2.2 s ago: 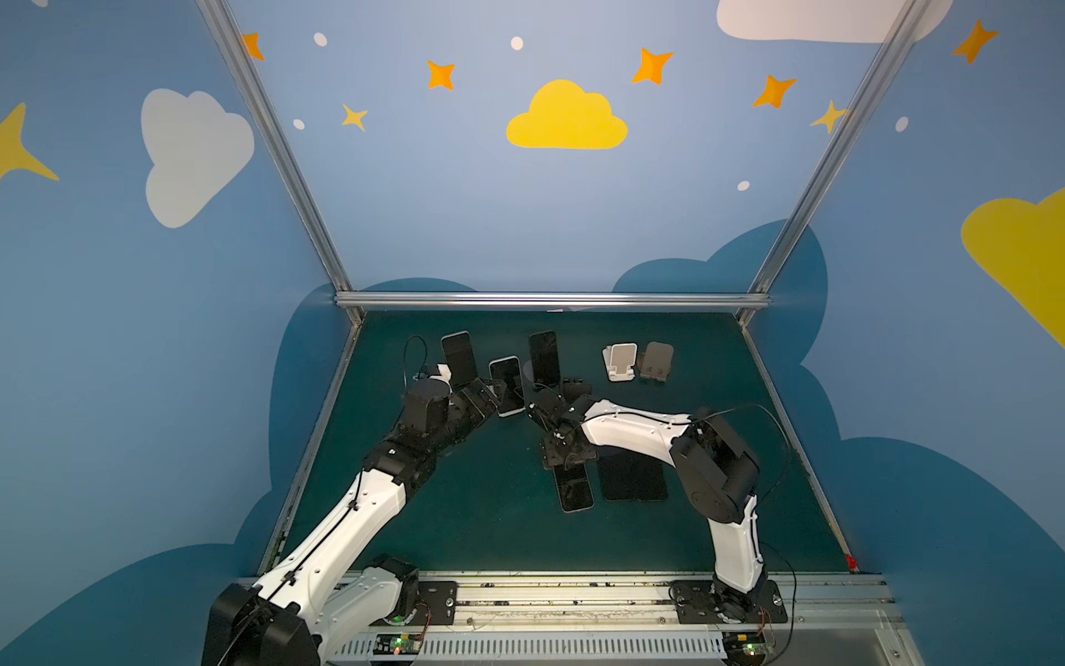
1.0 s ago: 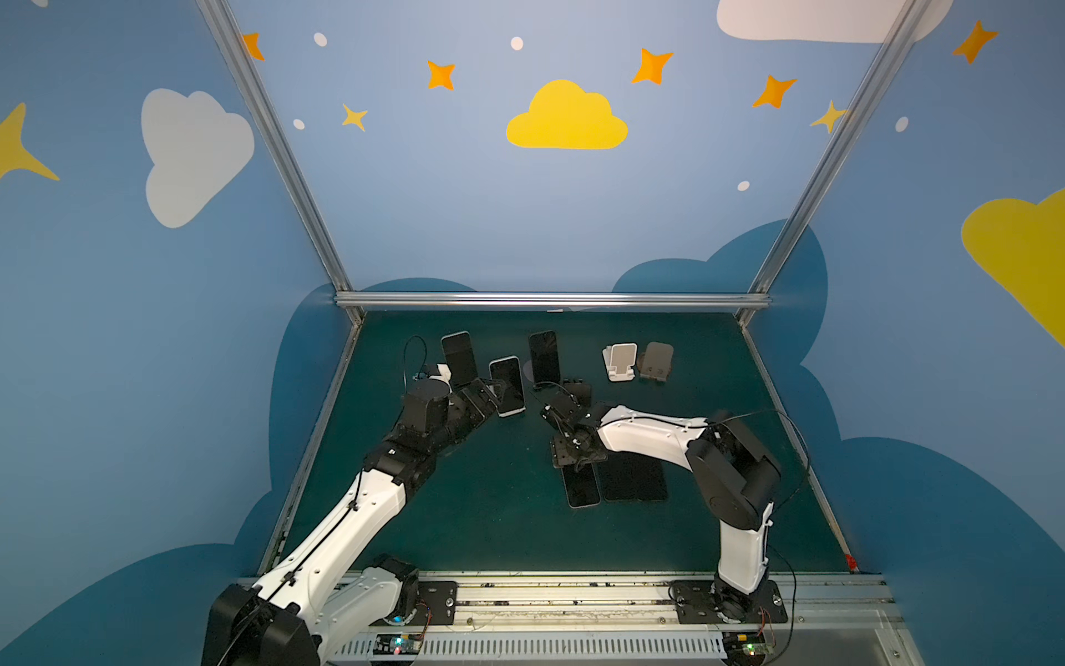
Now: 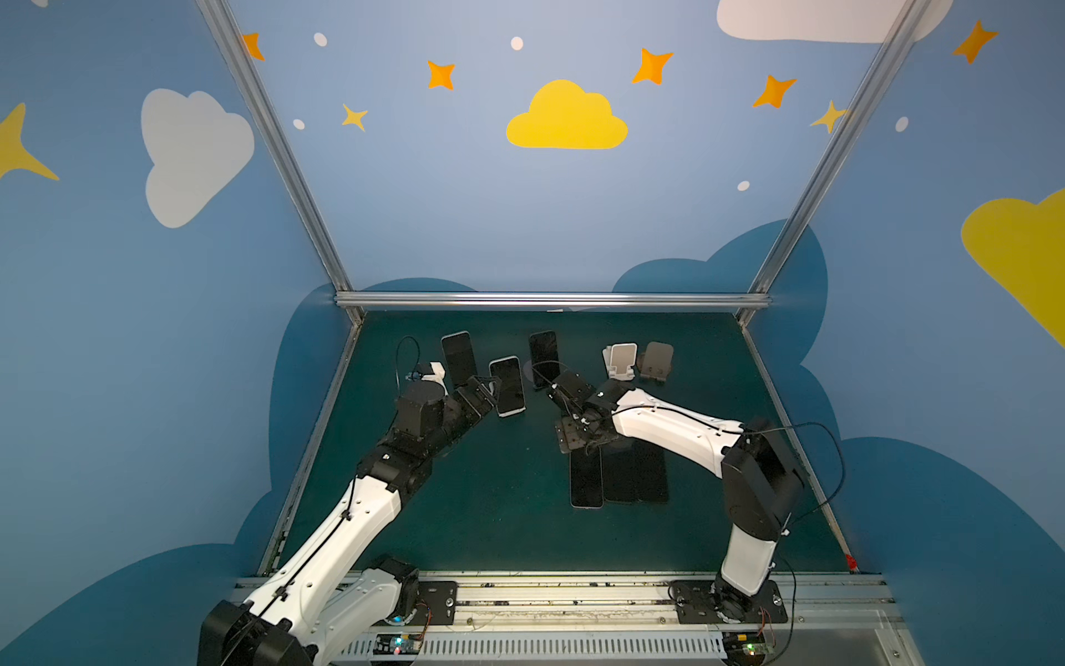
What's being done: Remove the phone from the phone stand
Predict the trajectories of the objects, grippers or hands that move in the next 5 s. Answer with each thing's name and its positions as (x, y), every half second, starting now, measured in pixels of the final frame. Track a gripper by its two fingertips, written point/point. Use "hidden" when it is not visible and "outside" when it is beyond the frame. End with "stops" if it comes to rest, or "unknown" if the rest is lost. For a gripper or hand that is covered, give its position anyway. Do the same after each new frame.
black phone stand: hidden (576, 400) (577, 398) (582, 392) (589, 371) (591, 365) stops
left gripper: (484, 380)/(494, 396) (484, 380)/(494, 396) (484, 380)/(494, 396) (484, 380)/(494, 396) (487, 380)/(497, 396) (488, 380)/(497, 396) (488, 381)/(496, 396) (484, 383)/(493, 398) (460, 376)/(473, 390) (436, 377)/(451, 389) (425, 376)/(441, 387)
right gripper: (562, 448)/(602, 443) (556, 390)/(592, 386) (557, 397)/(594, 394) (567, 399)/(598, 396) (574, 381)/(606, 378) (575, 372)/(607, 370) (574, 367)/(607, 367) (579, 350)/(598, 342) (578, 397)/(578, 372) (541, 413)/(537, 384) (510, 402)/(505, 374)

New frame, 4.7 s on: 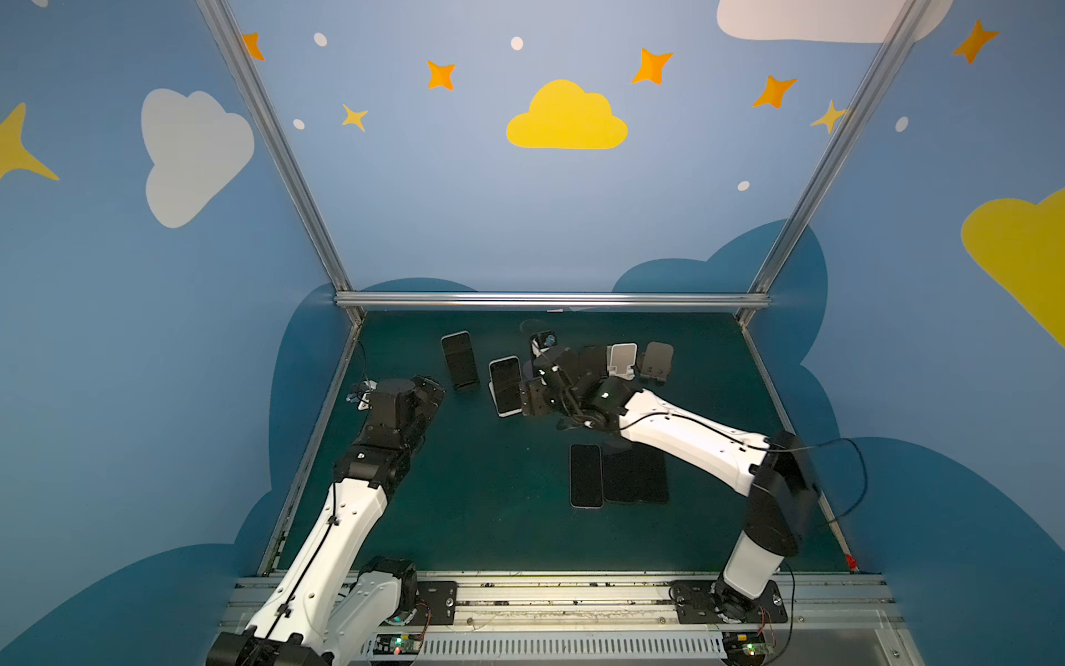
right gripper: (526, 415)/(521, 385) (502, 396)/(497, 369) (496, 381)/(493, 355) (496, 377)/(494, 350) (493, 378)/(490, 352) (492, 386)/(488, 361) (494, 391)/(489, 367) stops

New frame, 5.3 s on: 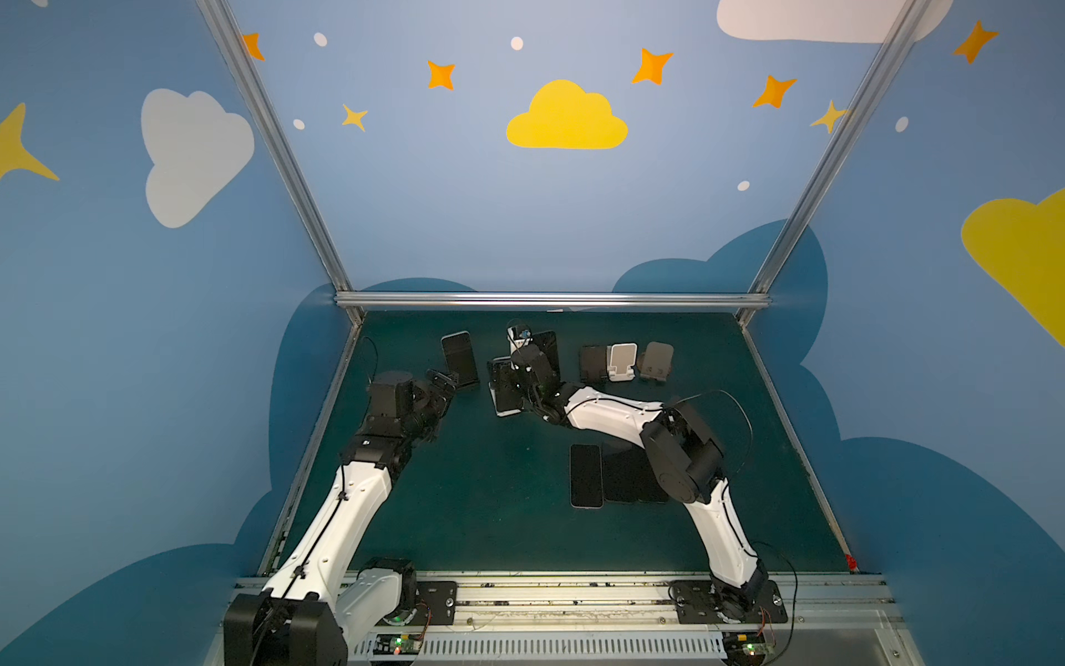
silver-edged phone: (506, 385) (506, 385) (506, 385) (506, 385) (510, 385) (511, 386) (512, 389) (524, 402) (544, 423) stops
right gripper: (496, 391)/(491, 366) (493, 391)/(488, 368) (494, 393)/(489, 370) (501, 393)/(498, 371) (502, 393)/(498, 371) (503, 394)/(498, 372) (503, 395)/(498, 373) (504, 394)/(499, 372) (503, 390)/(498, 365) (530, 398)/(540, 400) (536, 404)/(565, 418)

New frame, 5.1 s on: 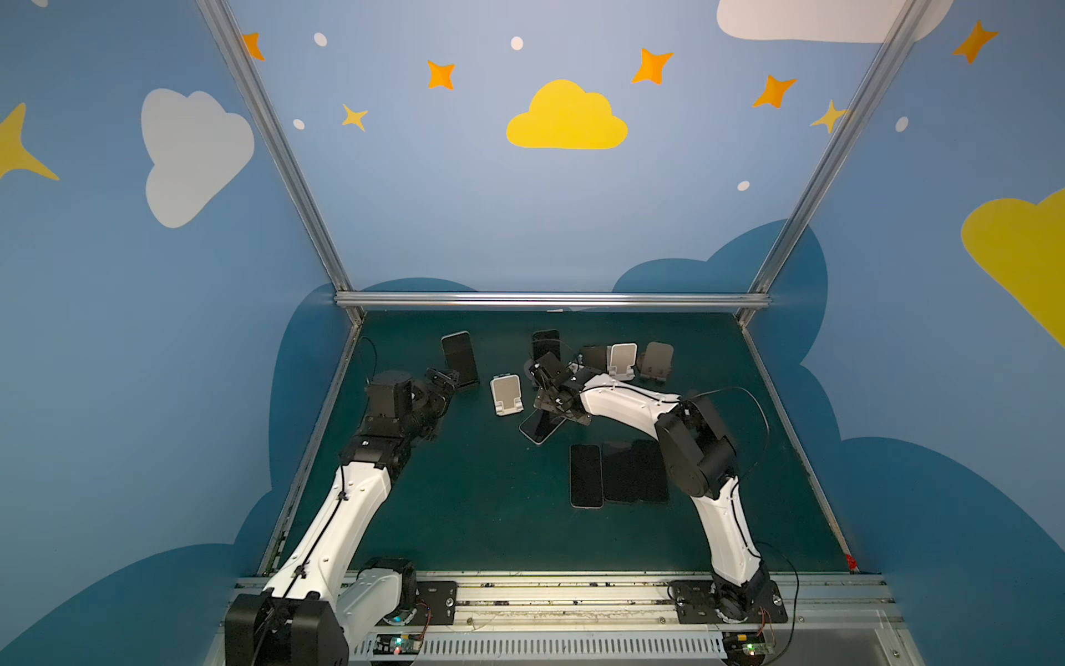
silver-edged phone: (544, 423) (545, 422) (545, 421) (544, 421) (544, 421) (548, 423) (550, 433) (550, 450) (551, 468) (553, 480) (553, 480)
right gripper: (536, 405)/(567, 420) (538, 404)/(567, 419) (535, 408)/(564, 422) (529, 414)/(560, 427) (532, 406)/(564, 420) (534, 407)/(567, 420) (532, 422)/(568, 428) (529, 443)/(569, 443) (528, 463)/(572, 460) (517, 456)/(546, 443) (493, 412)/(496, 390)

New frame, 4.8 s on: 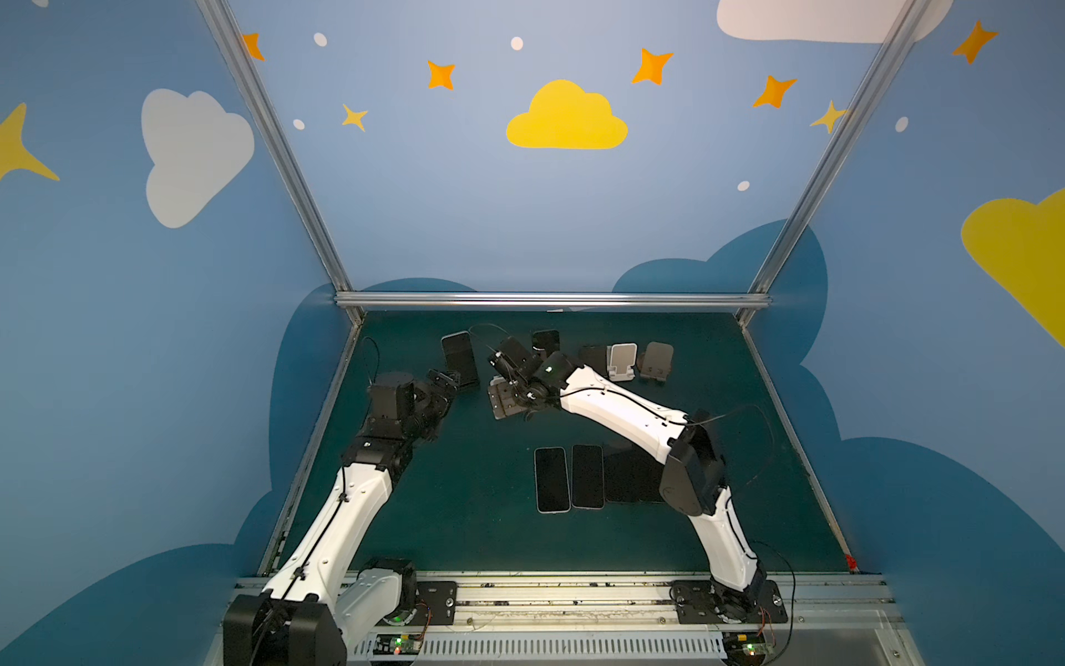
white phone stand: (506, 395) (506, 395) (506, 394) (505, 394) (516, 390) (601, 397) (642, 403) (649, 414) (647, 409) stops
right gripper: (496, 416)/(491, 386) (488, 405)/(508, 396) (490, 403)/(517, 396) (491, 402)/(517, 395) (506, 400)/(527, 391) (588, 405)/(613, 403) (627, 402)/(657, 406) (636, 404)/(666, 409) (634, 395)/(666, 400) stops

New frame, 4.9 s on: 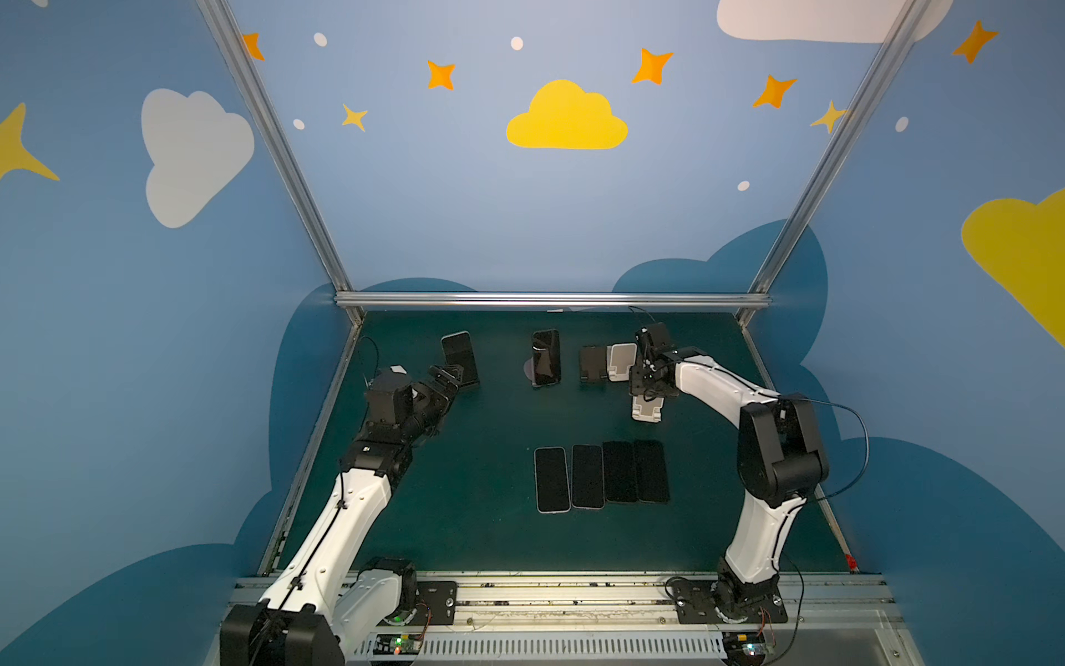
left gripper: (449, 366)/(463, 378) (453, 363)/(466, 375) (432, 332)/(449, 343) (433, 338)/(449, 350) (433, 335)/(449, 345) stops
right gripper: (631, 393)/(664, 396) (629, 393)/(662, 396) (583, 400)/(586, 378) (538, 368)/(534, 340) (529, 351)/(531, 330) (531, 355)/(531, 331) (534, 360)/(534, 333) (534, 368)/(534, 338) (538, 371)/(538, 341) stops

